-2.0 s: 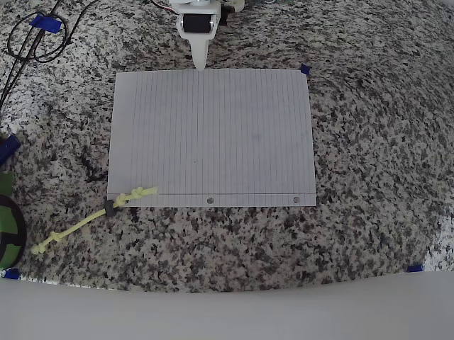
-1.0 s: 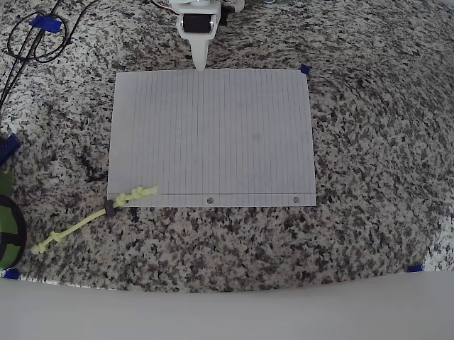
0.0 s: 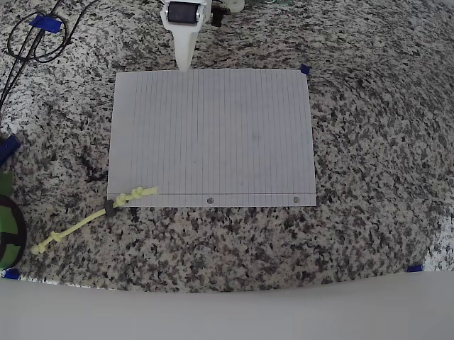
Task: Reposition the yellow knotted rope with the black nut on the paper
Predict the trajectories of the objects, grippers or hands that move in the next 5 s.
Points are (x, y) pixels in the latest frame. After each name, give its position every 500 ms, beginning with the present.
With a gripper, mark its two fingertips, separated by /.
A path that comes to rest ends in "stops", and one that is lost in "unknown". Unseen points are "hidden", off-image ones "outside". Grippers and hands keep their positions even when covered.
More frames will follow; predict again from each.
yellow knotted rope with black nut: (96, 215) (96, 215) (96, 215) (96, 215) (96, 215) (96, 215) (96, 216) (95, 218) (94, 218) (83, 204) (87, 166)
white robot gripper: (184, 70)/(184, 72) (167, 84)/(166, 86) (150, 119)/(155, 125) (135, 152)/(147, 164) (128, 171)/(142, 184) (125, 180)/(139, 193) (126, 186)/(139, 199) (131, 189)/(143, 200) (131, 190)/(139, 197) (111, 188)/(116, 193) (94, 144)/(93, 147)

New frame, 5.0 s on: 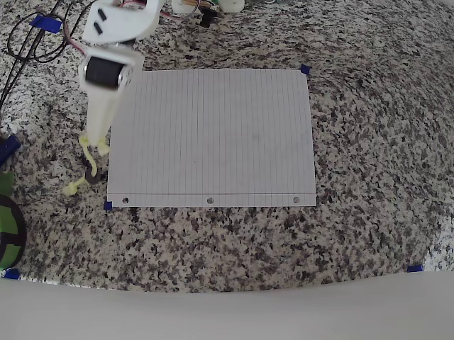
yellow knotted rope with black nut: (87, 166) (74, 86) (133, 98) (169, 108) (192, 108) (203, 120) (203, 120) (203, 120) (203, 120) (203, 120) (196, 119)
white robot gripper: (94, 144)/(93, 147) (69, 66)/(65, 66) (150, 84)/(150, 87) (210, 89)/(219, 89) (236, 86)/(247, 86) (236, 89)/(263, 86) (195, 99)/(215, 109) (157, 121)/(174, 138) (140, 127)/(157, 144) (138, 133)/(153, 148) (138, 137)/(146, 146)

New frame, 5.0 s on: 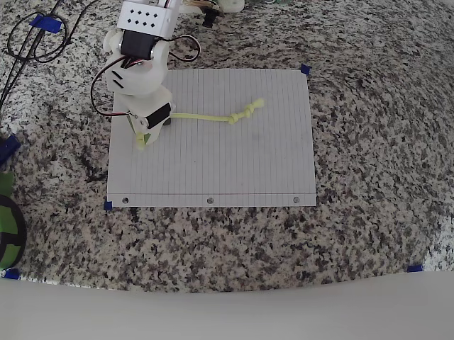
yellow knotted rope with black nut: (196, 119) (182, 121) (145, 108) (127, 88) (136, 82) (165, 85) (184, 89) (193, 89) (207, 98) stops
white robot gripper: (138, 137)/(146, 146) (129, 137)/(135, 142) (96, 93)/(94, 98) (96, 70)/(99, 76) (117, 67)/(129, 69) (172, 78)/(189, 75) (219, 85)/(232, 78) (237, 86)/(250, 78) (241, 84)/(269, 77) (201, 77)/(206, 75) (180, 76)/(184, 77)

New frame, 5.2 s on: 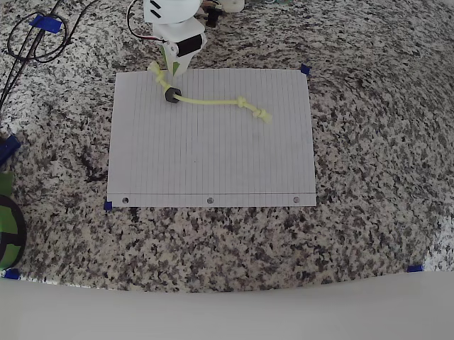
white robot gripper: (172, 75)/(175, 77) (161, 79)/(164, 81) (152, 86)/(155, 89) (152, 76)/(155, 78) (146, 83)/(150, 85) (149, 81)/(151, 82) (171, 65)/(171, 67) (189, 68)/(189, 70) (194, 71)/(194, 73) stops

